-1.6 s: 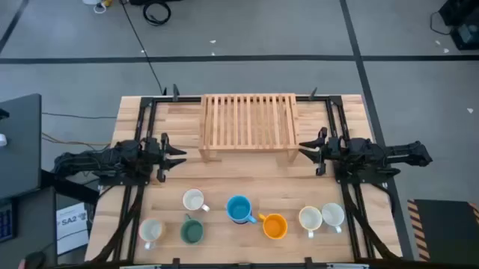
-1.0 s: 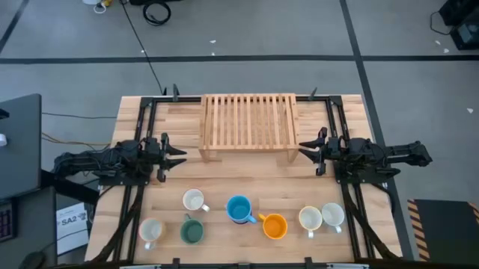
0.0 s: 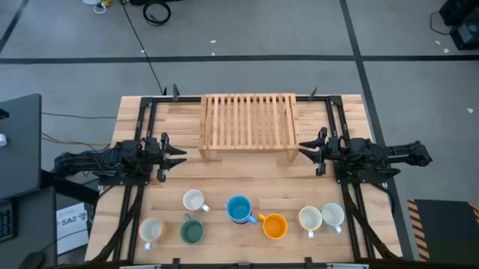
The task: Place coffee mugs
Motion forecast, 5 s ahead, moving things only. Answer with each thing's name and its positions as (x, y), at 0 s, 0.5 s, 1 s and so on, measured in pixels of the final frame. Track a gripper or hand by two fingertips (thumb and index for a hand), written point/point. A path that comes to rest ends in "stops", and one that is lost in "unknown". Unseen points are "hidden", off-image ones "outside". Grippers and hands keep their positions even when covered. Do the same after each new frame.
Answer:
robot's left gripper: (187, 153)/(187, 159) (187, 153)/(187, 159) (184, 146)/(183, 154) (187, 144)/(187, 155) (194, 149)/(193, 159) (194, 171)/(192, 182) (193, 182)/(192, 193) (193, 184)/(193, 195) (192, 187)/(192, 194) stops

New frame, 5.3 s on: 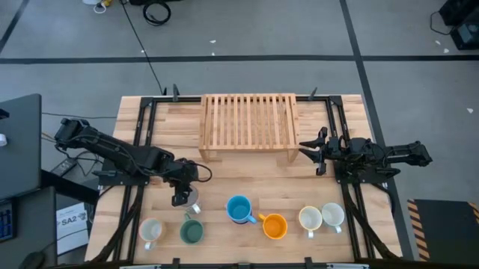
white mug with dark pattern: (190, 200) (195, 186) (203, 160) (214, 121) (214, 109) (214, 96) (214, 94) (215, 95) stops
robot's left gripper: (191, 189)/(191, 191) (195, 179)/(195, 181) (203, 144)/(203, 146) (217, 98)/(217, 100) (213, 85)/(213, 86) (210, 84)/(211, 85) (211, 86)/(212, 88) (212, 87)/(213, 89) (215, 88)/(216, 91) (215, 85)/(217, 90) (215, 82)/(218, 92)

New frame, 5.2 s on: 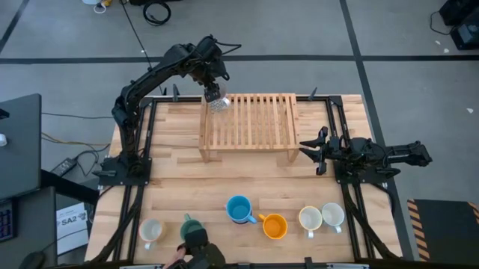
human hand: (177, 264)/(184, 250) (177, 264)/(184, 250) (178, 266)/(184, 252) (176, 267)/(181, 256) (173, 267)/(176, 260) outside outside outside outside outside outside
robot's left gripper: (215, 82)/(218, 92) (215, 82)/(218, 92) (216, 82)/(219, 93) (215, 81)/(218, 91) (208, 75)/(212, 86) (192, 99)/(192, 111) (192, 122)/(192, 135) (201, 132)/(201, 143) stops
robot's right gripper: (298, 148)/(299, 143) (298, 148)/(299, 143) (298, 148)/(299, 143) (298, 148)/(299, 143) (300, 146)/(300, 141) (309, 139)/(308, 134) (311, 135)/(310, 131) (311, 157)/(313, 155) (327, 183)/(332, 181) (342, 201)/(347, 198) (350, 213)/(356, 211)

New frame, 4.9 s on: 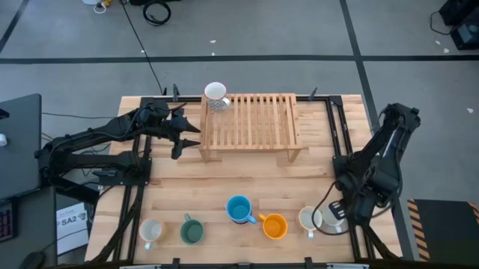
white mug with blue pattern: (332, 216) (332, 216) (332, 216) (332, 216) (331, 216) (329, 217) (327, 219) (330, 211) (321, 191) (305, 163) (290, 134)
robot's right gripper: (350, 212)/(355, 209) (347, 213)/(353, 211) (344, 213)/(350, 211) (342, 213)/(348, 211) (339, 215)/(345, 213) (336, 218)/(342, 216) (337, 217)/(339, 217) (339, 211)/(341, 211) (338, 192)/(339, 191) (321, 168)/(322, 168) (298, 129)/(300, 128)

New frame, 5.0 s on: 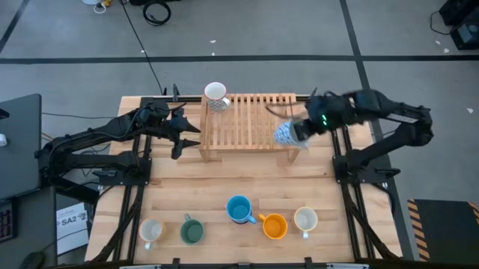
white mug with blue pattern: (290, 134) (265, 101) (251, 93) (249, 94) (247, 95) (246, 96) stops
robot's right gripper: (298, 129)/(300, 128) (270, 97)/(271, 96) (256, 90)/(257, 90) (253, 87)/(254, 87) (251, 91)/(252, 90) (251, 94)/(252, 93) (251, 94)/(252, 93) (248, 92)/(250, 91) (248, 92)/(250, 91) (247, 92)/(249, 91) (244, 90)/(247, 88)

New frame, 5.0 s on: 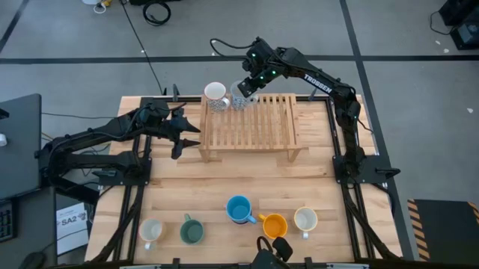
robot's right gripper: (244, 90)/(247, 88) (241, 88)/(245, 86) (241, 89)/(245, 85) (240, 89)/(245, 86) (241, 88)/(245, 85) (245, 80)/(250, 77) (272, 103)/(276, 100) (283, 149)/(289, 145) (300, 188)/(307, 184) (313, 207)/(322, 207) (315, 217)/(323, 217)

